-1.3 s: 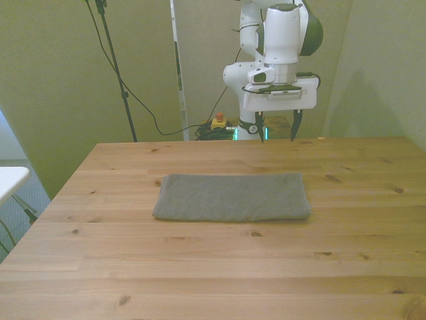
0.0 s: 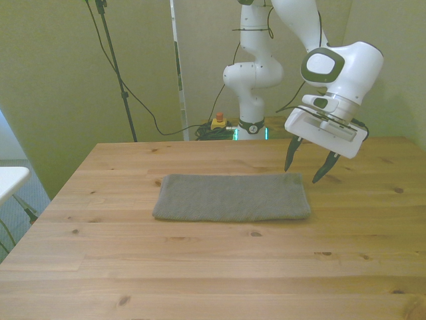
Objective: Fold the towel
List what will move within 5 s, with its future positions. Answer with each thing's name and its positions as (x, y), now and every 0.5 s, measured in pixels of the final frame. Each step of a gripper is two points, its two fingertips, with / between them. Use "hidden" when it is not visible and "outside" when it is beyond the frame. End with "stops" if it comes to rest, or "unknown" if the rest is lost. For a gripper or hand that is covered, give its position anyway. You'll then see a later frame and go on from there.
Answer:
gray towel: (232, 197) (232, 197) (232, 197) (231, 197) (230, 196) (229, 196) (223, 195) (214, 194) (205, 193) (195, 193) (187, 192)
gripper: (288, 170)/(313, 181) (281, 176)/(306, 189) (265, 177)/(290, 191) (267, 180)/(286, 190) (272, 183)/(281, 187) (274, 182)/(275, 182) (251, 166)/(252, 166) (220, 157)/(220, 157) (204, 166)/(204, 166) (190, 169)/(190, 169) (176, 172)/(177, 172)

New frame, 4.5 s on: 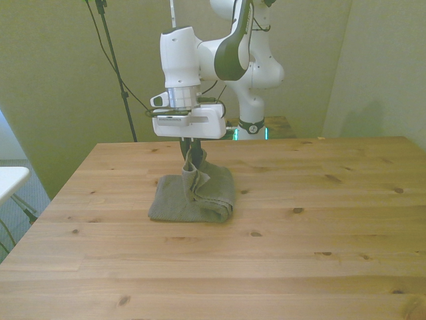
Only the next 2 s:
gray towel: (195, 193) (187, 192) (182, 192) stops
gripper: (190, 169)/(190, 169) (176, 172)/(177, 172) (174, 172)/(177, 173) (176, 137)/(191, 137) (214, 127)/(241, 127)

